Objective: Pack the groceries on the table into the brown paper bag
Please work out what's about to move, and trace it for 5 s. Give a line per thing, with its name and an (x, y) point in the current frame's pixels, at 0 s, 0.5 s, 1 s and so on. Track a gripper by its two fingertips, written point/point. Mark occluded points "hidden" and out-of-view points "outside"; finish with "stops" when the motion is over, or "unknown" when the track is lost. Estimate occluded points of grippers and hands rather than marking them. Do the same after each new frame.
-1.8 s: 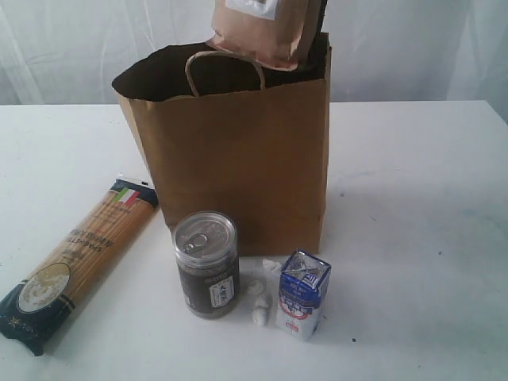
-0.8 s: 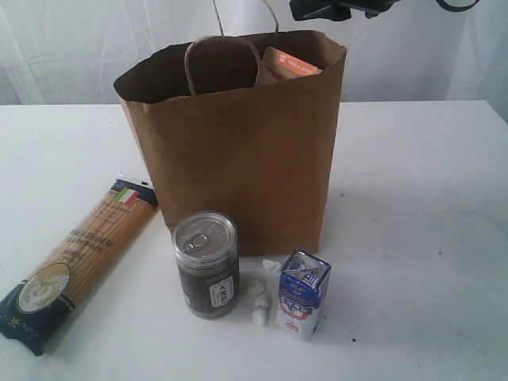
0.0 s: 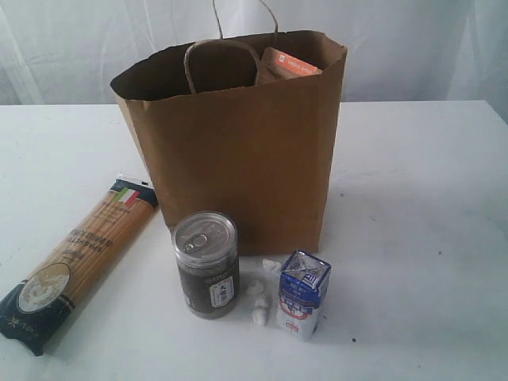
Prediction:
blue and white milk carton: (302, 294) (302, 294) (302, 294) (302, 294) (302, 294) (302, 293) (303, 292) (306, 289) (296, 281) (246, 242) (207, 198)
robot's right gripper: outside outside (459, 204)/(459, 204) (344, 263)/(356, 245) (309, 286)/(329, 249) (302, 283)/(322, 247) (294, 290)/(316, 246) (299, 293)/(316, 262) (296, 296)/(311, 266) (283, 286)/(296, 252) (195, 160)/(212, 130)

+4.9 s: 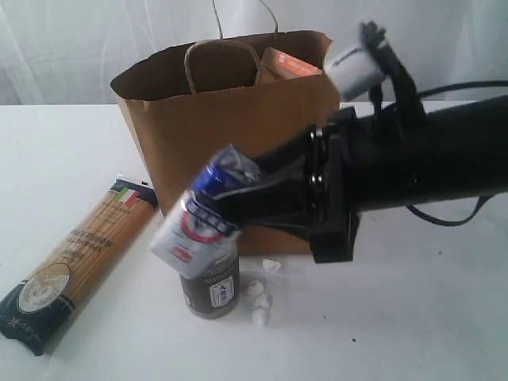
blue and white milk carton: (206, 211) (212, 148) (218, 84) (224, 38) (230, 59) (231, 75) hidden hidden hidden hidden hidden
robot's right gripper: (217, 206)/(234, 175) outside outside (230, 20)/(260, 8) (234, 57)/(262, 45) (255, 47)/(285, 35) (257, 34)/(289, 22) outside outside outside outside

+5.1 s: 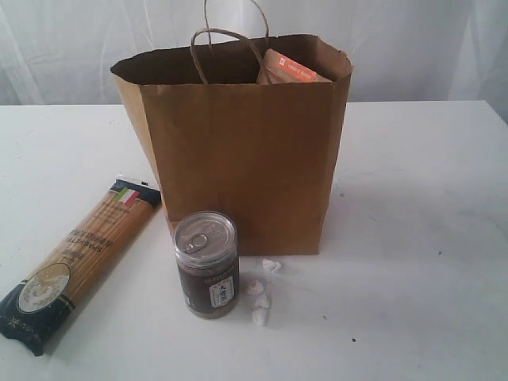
robot's left gripper: outside outside outside outside outside outside outside outside outside (28, 196)/(30, 197) (11, 257)/(15, 257)

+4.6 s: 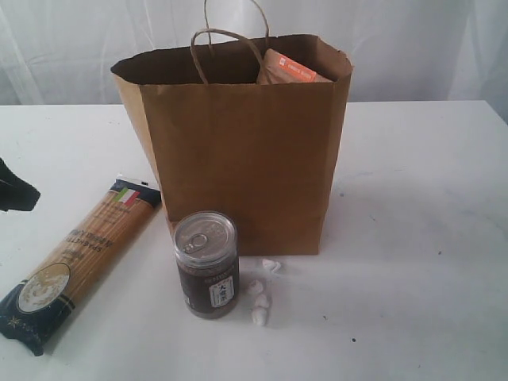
dark jar with pull-tab lid: (207, 264) (207, 264) (207, 264) (207, 264) (207, 264) (207, 263) (206, 260) (206, 258) (183, 241) (118, 235) (99, 82)
robot's left gripper: (33, 196)/(36, 196) (3, 273)/(7, 272) (158, 286)/(160, 288) (156, 253)/(201, 330) (170, 222)/(230, 273) (174, 209)/(235, 253) (184, 222)/(242, 266) (189, 228)/(237, 265) (166, 207)/(218, 245) (99, 193)/(156, 233) (38, 7)/(101, 12)

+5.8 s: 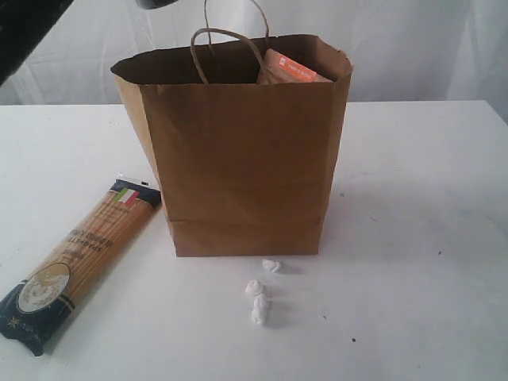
dark jar with pull-tab lid: (149, 0) (153, 12) (176, 28) (196, 42) (198, 45) (200, 87) stops
robot's left gripper: outside outside (179, 17)/(225, 16) (179, 17)/(225, 17) (182, 20)/(229, 23) (178, 11)/(236, 15) outside outside outside/(66, 95) (81, 180)/(137, 216) (73, 190)/(133, 222)

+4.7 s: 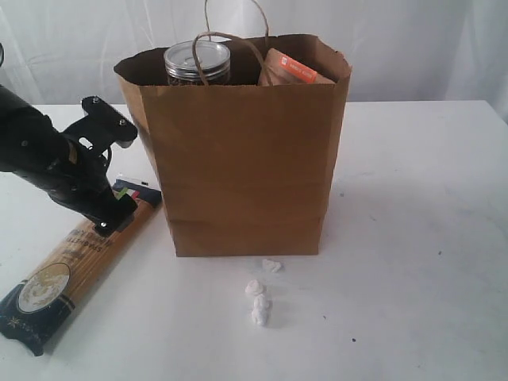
spaghetti packet: (79, 261) (79, 261) (78, 260) (78, 260) (78, 260) (74, 260) (54, 262) (43, 244) (30, 200) (17, 145) (28, 49)
robot's left gripper: (82, 179)/(138, 215) (78, 187)/(137, 220) (79, 193)/(140, 210) (73, 204)/(135, 217) (87, 213)/(147, 227) (104, 212)/(132, 221) (85, 219)/(111, 226) (66, 181)/(94, 188) (40, 158)/(72, 166) outside/(29, 101) outside

